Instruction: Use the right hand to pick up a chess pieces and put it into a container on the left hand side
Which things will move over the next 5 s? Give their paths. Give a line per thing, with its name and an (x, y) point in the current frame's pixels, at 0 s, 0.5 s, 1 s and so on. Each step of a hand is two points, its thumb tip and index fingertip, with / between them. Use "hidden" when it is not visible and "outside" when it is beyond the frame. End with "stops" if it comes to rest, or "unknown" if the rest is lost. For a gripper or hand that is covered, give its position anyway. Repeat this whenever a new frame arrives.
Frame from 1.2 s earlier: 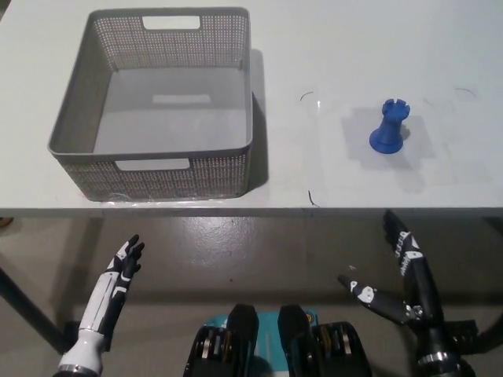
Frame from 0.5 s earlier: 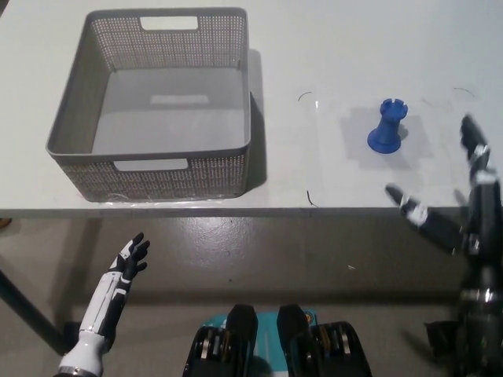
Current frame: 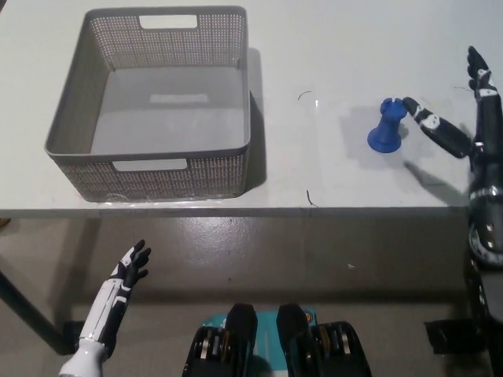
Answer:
blue chess rook: (390, 128) (390, 128) (390, 128) (390, 128) (390, 128) (399, 131) (415, 137) (404, 119) (343, 58) (255, 37) (177, 51)
left robot hand: (131, 264)/(143, 241) (130, 286)/(141, 262) (130, 286)/(142, 262) (131, 286)/(143, 263) (133, 285)/(145, 262) (137, 281)/(149, 257) (138, 274)/(150, 251) (136, 278)/(149, 254) (136, 284)/(149, 261) (140, 283)/(154, 259) (145, 279)/(159, 255)
right robot hand: (405, 100)/(471, 48) (377, 93)/(432, 53) (366, 106)/(417, 71) (367, 120)/(415, 90) (366, 118)/(413, 89) (378, 114)/(407, 91) (403, 110)/(405, 96) (391, 91)/(392, 74) (325, 31)/(329, 21) (231, 7)/(233, 0) (149, 17)/(145, 0)

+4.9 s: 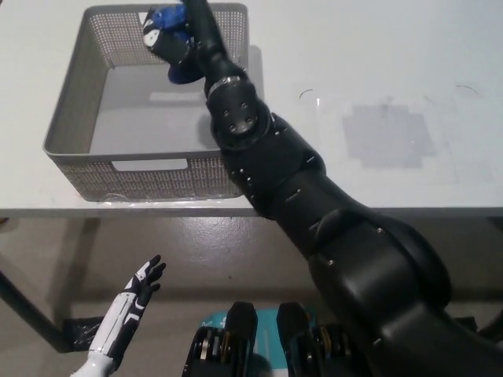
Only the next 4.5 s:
blue chess rook: (178, 46) (175, 66) (158, 109) (127, 146) (116, 133) stops
left robot hand: (145, 280)/(159, 256) (146, 275)/(160, 251) (146, 270)/(162, 246) (147, 267)/(163, 243) (147, 271)/(163, 247) (146, 280)/(161, 257) (144, 285)/(159, 261) (143, 287)/(157, 262) (142, 295)/(155, 271) (142, 294)/(155, 269)
right robot hand: (151, 11)/(148, 0) (143, 39)/(143, 4) (135, 73)/(149, 17) (131, 79)/(160, 17) (157, 29)/(199, 0) (235, 33)/(286, 0) (328, 136)/(385, 59) (390, 240)/(448, 153) (372, 294)/(415, 227) (355, 315)/(397, 258)

